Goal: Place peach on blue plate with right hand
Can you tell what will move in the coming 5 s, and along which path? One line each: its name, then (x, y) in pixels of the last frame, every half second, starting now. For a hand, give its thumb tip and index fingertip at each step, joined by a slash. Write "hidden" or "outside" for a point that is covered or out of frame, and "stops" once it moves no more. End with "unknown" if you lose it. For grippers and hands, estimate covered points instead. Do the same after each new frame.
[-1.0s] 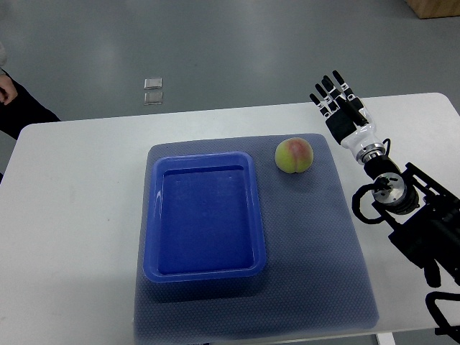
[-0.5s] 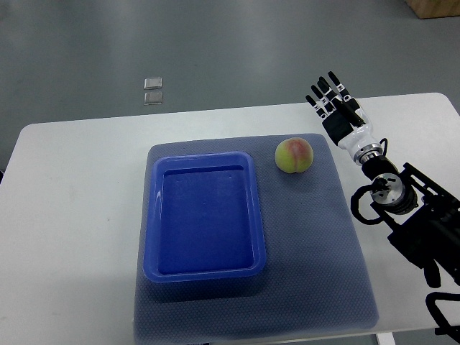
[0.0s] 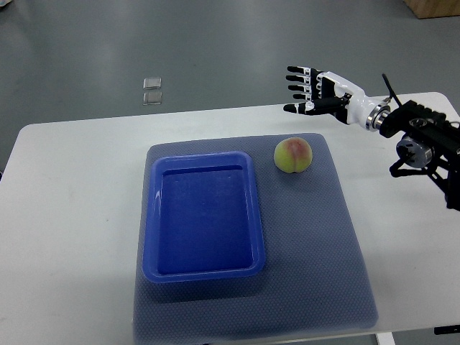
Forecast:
yellow-red peach: (294, 155) (294, 155) (293, 156) (293, 156) (291, 143) (297, 114) (263, 116) (189, 158) (205, 187) (206, 196) (203, 198)
black and white robot hand: (285, 109)/(289, 69) (313, 125)/(282, 88) (308, 146)/(279, 113) (302, 166)/(276, 139) (297, 161)/(274, 136) (305, 134)/(276, 108) (273, 137)/(240, 112) (199, 178)/(168, 153) (212, 206)/(187, 181) (210, 205)/(186, 178) (194, 147)/(173, 103)

